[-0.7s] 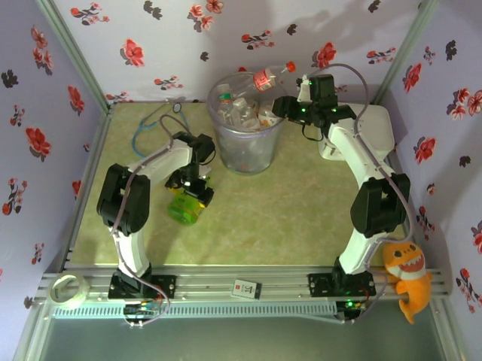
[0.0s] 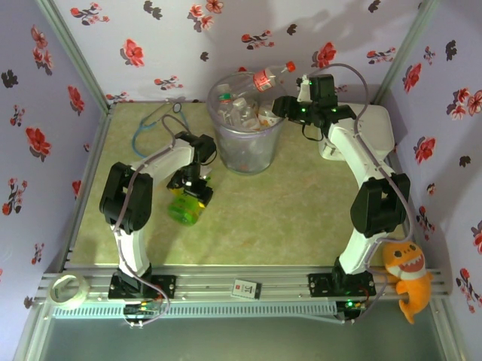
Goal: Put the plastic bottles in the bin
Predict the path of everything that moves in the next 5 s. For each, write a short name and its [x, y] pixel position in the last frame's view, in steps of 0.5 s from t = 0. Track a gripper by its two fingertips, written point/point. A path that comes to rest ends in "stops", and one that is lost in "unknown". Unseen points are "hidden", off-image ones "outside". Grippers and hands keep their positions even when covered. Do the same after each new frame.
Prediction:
green plastic bottle: [191, 198] [188, 192] [186, 186] [191, 130] [203, 91] [237, 80] [266, 91] [268, 91] [264, 98] [258, 110] [253, 112]
robot's left gripper: [179, 196]/[200, 206] [179, 194]/[201, 203] [173, 183]/[196, 190] [171, 132]/[196, 136] [185, 98]/[208, 103] [228, 88]/[246, 92] [252, 92]/[270, 98] [252, 94]/[273, 102] [246, 96]/[271, 106] [228, 88]/[254, 97] [190, 111]/[216, 111]
robot's right gripper: [274, 108]/[285, 112] [274, 108]/[285, 112] [274, 108]/[285, 112] [273, 108]/[285, 112] [273, 98]/[286, 103] [279, 99]/[292, 107] [291, 95]/[300, 103] [290, 94]/[298, 102] [289, 94]/[297, 102] [279, 86]/[288, 90] [256, 98]/[264, 100]

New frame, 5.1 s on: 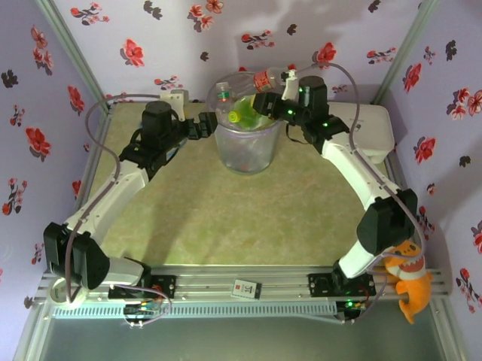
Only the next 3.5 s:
robot's left gripper: [187, 115]/[213, 114] [177, 120]/[203, 118] [160, 129]/[188, 128] [133, 165]/[163, 162] [125, 183]/[153, 178] [126, 172]/[153, 168] stops
robot's right gripper: [252, 101]/[261, 102] [252, 97]/[262, 99] [289, 100]/[312, 104] [313, 152]/[340, 156] [323, 169]/[349, 173] [327, 165]/[353, 171] stops

